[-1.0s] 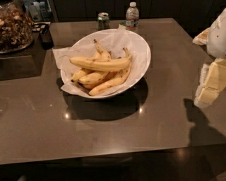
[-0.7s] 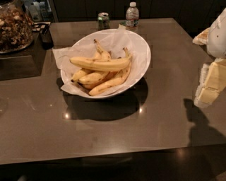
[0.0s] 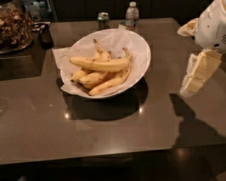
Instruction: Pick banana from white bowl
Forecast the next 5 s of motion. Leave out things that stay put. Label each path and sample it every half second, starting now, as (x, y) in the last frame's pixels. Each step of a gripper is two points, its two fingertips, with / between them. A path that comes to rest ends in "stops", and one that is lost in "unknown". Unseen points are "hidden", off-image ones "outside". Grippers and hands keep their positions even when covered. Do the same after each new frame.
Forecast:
robot gripper: (185, 94)/(178, 32) (161, 82)/(151, 24) (138, 71)/(123, 16) (130, 68)/(118, 22) (122, 65)/(113, 29) (117, 64)/(110, 34) (116, 66)/(110, 37) (115, 71)/(111, 44) (113, 75)/(111, 50) (111, 75)/(109, 55) (111, 71)/(110, 58)

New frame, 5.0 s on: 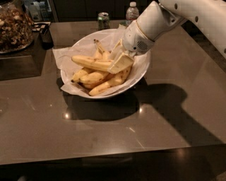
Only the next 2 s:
long yellow banana: (102, 64) (106, 63) (108, 54) (109, 44) (114, 42)
robot gripper: (111, 71)/(110, 58) (114, 69)/(115, 55) (120, 60)/(119, 43) (124, 52)/(119, 34) (131, 53)/(126, 33)

